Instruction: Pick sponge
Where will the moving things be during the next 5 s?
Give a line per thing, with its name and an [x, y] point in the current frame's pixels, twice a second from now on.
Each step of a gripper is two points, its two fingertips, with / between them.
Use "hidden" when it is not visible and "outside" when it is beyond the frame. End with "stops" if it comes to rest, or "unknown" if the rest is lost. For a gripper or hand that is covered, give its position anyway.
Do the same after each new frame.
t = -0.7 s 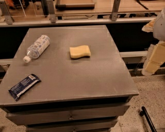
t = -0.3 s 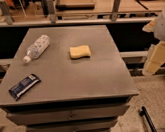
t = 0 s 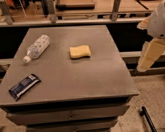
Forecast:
robot gripper: [141, 71]/[139, 64] [130, 64]/[129, 57] [117, 60]/[116, 51] [106, 58]/[105, 48] [99, 59]/[98, 47] [92, 59]/[92, 47] [88, 61]/[88, 48] [85, 62]/[85, 50] [82, 62]/[82, 52] [82, 62]/[82, 54] [84, 60]/[84, 53]

